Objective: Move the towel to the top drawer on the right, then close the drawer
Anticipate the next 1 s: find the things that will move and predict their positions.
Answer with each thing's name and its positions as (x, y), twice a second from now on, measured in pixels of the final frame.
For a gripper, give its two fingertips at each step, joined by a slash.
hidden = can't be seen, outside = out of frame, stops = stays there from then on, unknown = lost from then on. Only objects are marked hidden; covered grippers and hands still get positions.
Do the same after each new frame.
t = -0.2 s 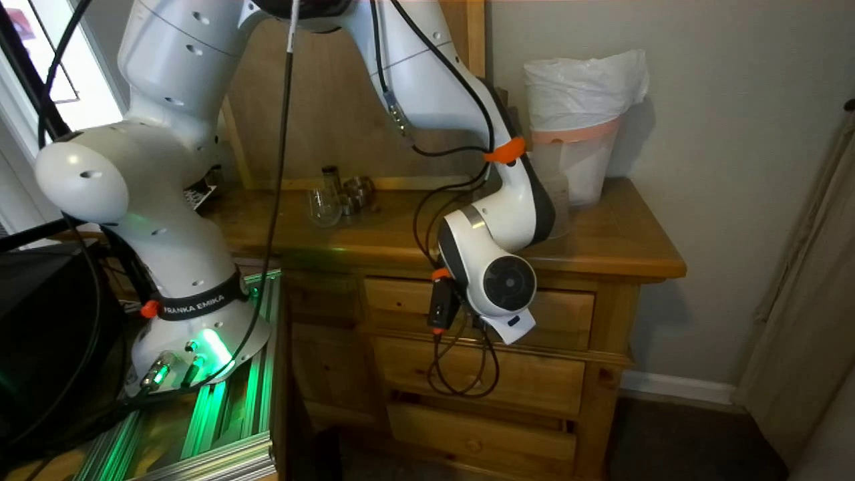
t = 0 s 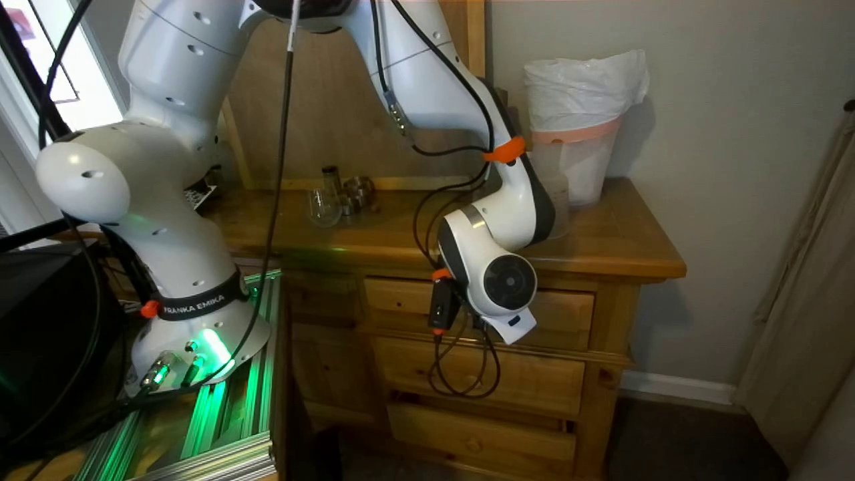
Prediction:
gripper: (476, 303)/(476, 303) (486, 319)/(486, 317) (472, 320)/(471, 301)

